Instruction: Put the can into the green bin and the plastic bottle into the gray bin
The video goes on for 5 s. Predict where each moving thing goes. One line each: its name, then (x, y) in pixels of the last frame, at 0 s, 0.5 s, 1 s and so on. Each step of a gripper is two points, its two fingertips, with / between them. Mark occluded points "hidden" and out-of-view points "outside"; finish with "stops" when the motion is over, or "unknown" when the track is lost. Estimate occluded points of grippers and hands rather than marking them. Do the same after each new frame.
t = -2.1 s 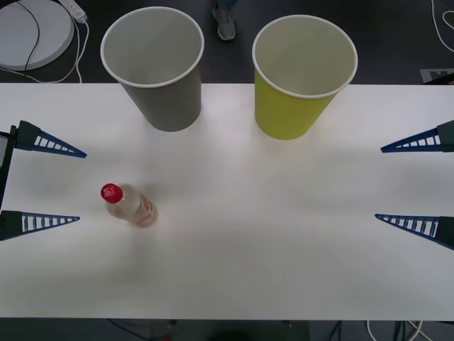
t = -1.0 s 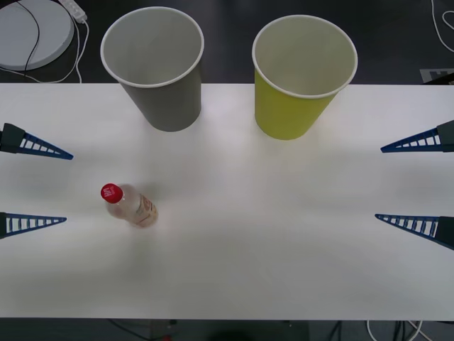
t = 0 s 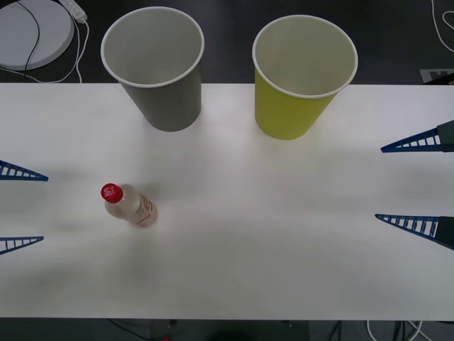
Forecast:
plastic bottle with red cap: (131, 206) (131, 206) (131, 206) (131, 206) (131, 206) (131, 206) (131, 206) (130, 206) (128, 207) (126, 207) (119, 200)
robot's left gripper: (42, 237)/(48, 182) (60, 240)/(62, 188) (83, 239)/(83, 189) (106, 234)/(102, 185) (120, 230)/(115, 183) (135, 229)/(128, 182) (140, 225)/(133, 179) (146, 225)/(140, 179) (144, 215)/(141, 192) (144, 210)/(142, 199) (141, 203)/(140, 192)

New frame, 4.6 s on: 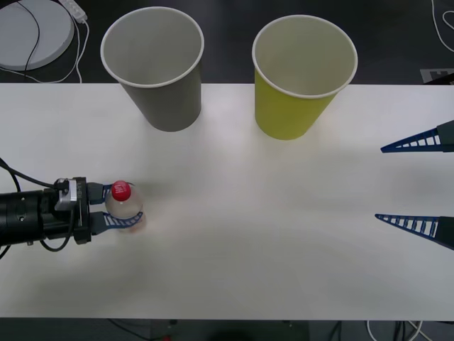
plastic bottle with red cap: (126, 207) (118, 198) (106, 181) (94, 158) (82, 141) (68, 126) (50, 111) (33, 97) (14, 78) (9, 57) (18, 35)
robot's left gripper: (144, 209)/(143, 198) (139, 201)/(137, 190) (125, 181)/(123, 171) (115, 156)/(111, 146) (101, 136)/(96, 127) (94, 126)/(89, 118) (84, 117)/(78, 108) (61, 102)/(55, 93) (39, 78)/(34, 69) (38, 61)/(33, 52) (48, 39)/(44, 30)

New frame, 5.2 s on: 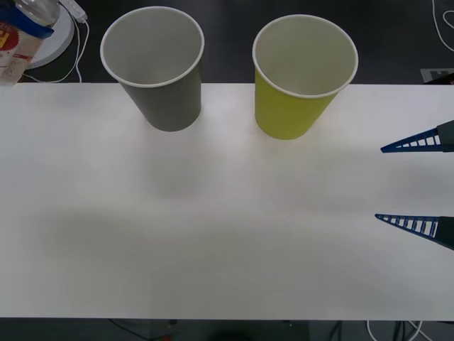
plastic bottle with red cap: (22, 26) (49, 7) (82, 0) (108, 0) (124, 0) (132, 0) (141, 9) (155, 41) (167, 69) stops
robot's left gripper: (53, 31)/(49, 22) (79, 15)/(75, 7) (114, 6)/outside (138, 6)/outside (149, 0)/outside outside outside (174, 9)/outside (176, 13)/outside (164, 18)/outside (142, 36)/(124, 4)

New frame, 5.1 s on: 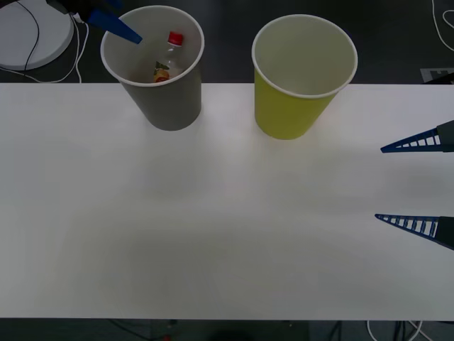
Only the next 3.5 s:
robot's left gripper: (136, 43)/(118, 11) (114, 81)/(105, 45) (95, 129)/(96, 85) (80, 166)/(86, 114) (65, 198)/(74, 140) (63, 213)/(73, 154) (62, 219)/(73, 159) (63, 218)/(73, 158)

